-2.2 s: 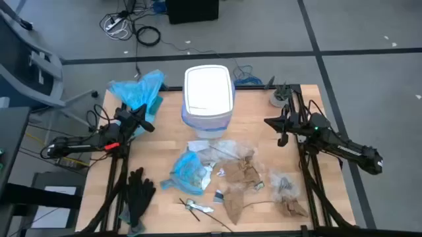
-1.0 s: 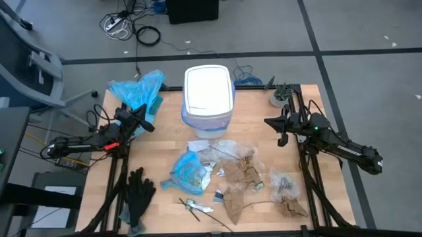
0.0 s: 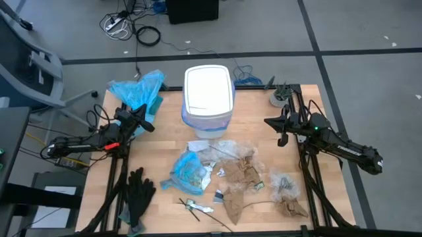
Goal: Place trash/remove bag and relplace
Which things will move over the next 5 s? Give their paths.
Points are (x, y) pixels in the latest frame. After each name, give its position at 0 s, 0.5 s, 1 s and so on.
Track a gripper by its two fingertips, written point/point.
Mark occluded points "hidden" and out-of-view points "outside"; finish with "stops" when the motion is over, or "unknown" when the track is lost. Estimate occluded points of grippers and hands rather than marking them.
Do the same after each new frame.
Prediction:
robot's right gripper: (265, 120)/(265, 120) (265, 120)/(265, 120) (265, 120)/(265, 120) (265, 120)/(265, 120) (265, 120)/(265, 120) (265, 120)/(265, 120) (265, 120)/(265, 120) (271, 111)/(271, 111) (261, 96)/(261, 96) (232, 97)/(232, 97) (208, 107)/(208, 107)

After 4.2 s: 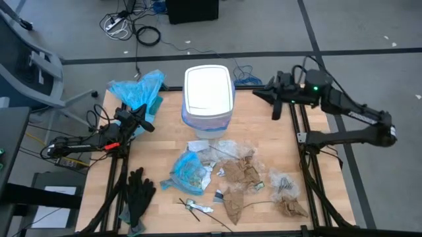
robot's right gripper: (251, 93)/(251, 93) (221, 102)/(221, 102) (206, 110)/(206, 110) (210, 112)/(210, 112) (215, 115)/(215, 115) (217, 117)/(217, 117) (216, 103)/(216, 103) (252, 86)/(252, 86) (251, 88)/(251, 88) (240, 67)/(240, 66) (231, 70)/(230, 63)

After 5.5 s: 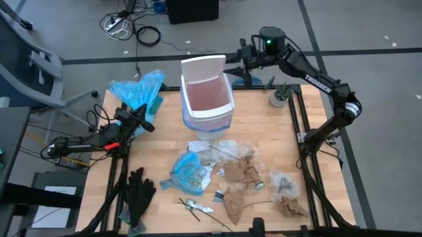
white bin lid with frame: (207, 87) (204, 81) (202, 70) (227, 45) (256, 47) (256, 70) (256, 90) (254, 95) (251, 101) (249, 105) (250, 106)
robot's right gripper: (222, 72)/(221, 64) (213, 68)/(213, 67) (212, 51)/(212, 51) (245, 30)/(245, 30) (280, 41)/(280, 41) (280, 75)/(281, 75) (271, 94)/(271, 94) (264, 103)/(264, 103) (258, 109)/(260, 109) (254, 107)/(259, 105) (262, 110)/(267, 107)

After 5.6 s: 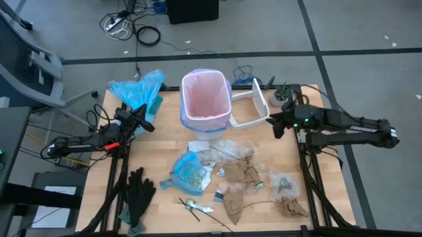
small crumpled brown paper: (234, 171) (234, 171) (234, 171) (234, 171) (234, 171) (235, 172) (226, 160) (217, 147) (211, 131) (207, 110) (204, 106)
robot's right gripper: (267, 120)/(270, 116) (280, 127)/(282, 123) (258, 139)/(258, 135) (247, 154)/(246, 151) (242, 165)/(239, 160) (244, 171)/(240, 166) (240, 165)/(240, 165) (230, 159)/(230, 159) (215, 128)/(215, 128) (214, 93)/(214, 92) (215, 94)/(217, 87)

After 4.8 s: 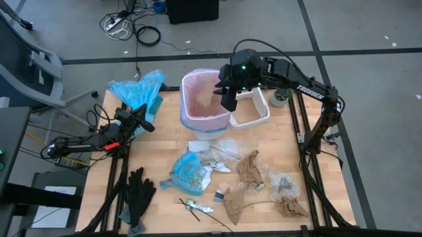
small crumpled brown paper: (204, 97) (203, 111) stops
long crumpled brown paper: (250, 171) (250, 171) (250, 171) (250, 171) (250, 172) (250, 172) (253, 171) (253, 159) (239, 129) (222, 108) (208, 98)
robot's right gripper: (214, 92)/(215, 87) (234, 105)/(235, 98) (252, 130)/(254, 123) (254, 160)/(257, 154) (249, 170)/(252, 165) (248, 174)/(251, 170) (250, 176)/(251, 175) (252, 164)/(252, 164) (242, 132)/(242, 132) (214, 94)/(214, 94) (201, 87)/(202, 85)

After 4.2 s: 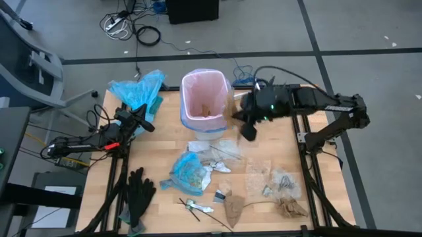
long crumpled brown paper: (231, 113) (217, 104) (202, 94) (209, 107) (211, 113) stops
small blue plastic bag: (186, 174) (186, 174) (186, 174) (186, 174) (186, 174) (186, 174) (187, 176) (190, 180) (199, 190) (206, 190) (207, 180)
white and green wrapper: (199, 207) (199, 207) (199, 207) (199, 207) (199, 207) (199, 207) (199, 207) (199, 207) (208, 215) (214, 220) (215, 219)
white paper slip: (198, 145) (198, 145) (198, 145) (198, 145) (198, 145) hidden hidden (200, 146) (200, 150) (200, 154) (200, 154)
robot's right gripper: (231, 115)/(231, 115) (207, 86)/(207, 86) (200, 88)/(202, 84) (210, 101)/(212, 96) (207, 143)/(207, 136) (187, 165)/(187, 153) (184, 174)/(183, 161) (196, 174)/(194, 162) (209, 181)/(207, 174) (215, 184)/(215, 184) (219, 174)/(219, 174)

